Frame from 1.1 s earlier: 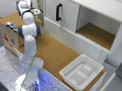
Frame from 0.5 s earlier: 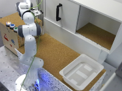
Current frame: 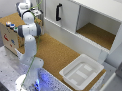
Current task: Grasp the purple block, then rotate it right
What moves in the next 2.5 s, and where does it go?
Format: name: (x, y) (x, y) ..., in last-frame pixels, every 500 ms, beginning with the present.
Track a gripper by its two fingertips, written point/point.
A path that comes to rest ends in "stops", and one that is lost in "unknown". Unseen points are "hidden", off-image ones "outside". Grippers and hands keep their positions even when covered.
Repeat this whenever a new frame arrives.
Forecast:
gripper: (32, 20)/(28, 22) (31, 19)/(29, 20) (30, 18)/(27, 19) (30, 18)/(27, 18) (32, 18)/(29, 17) (32, 19)/(30, 18)

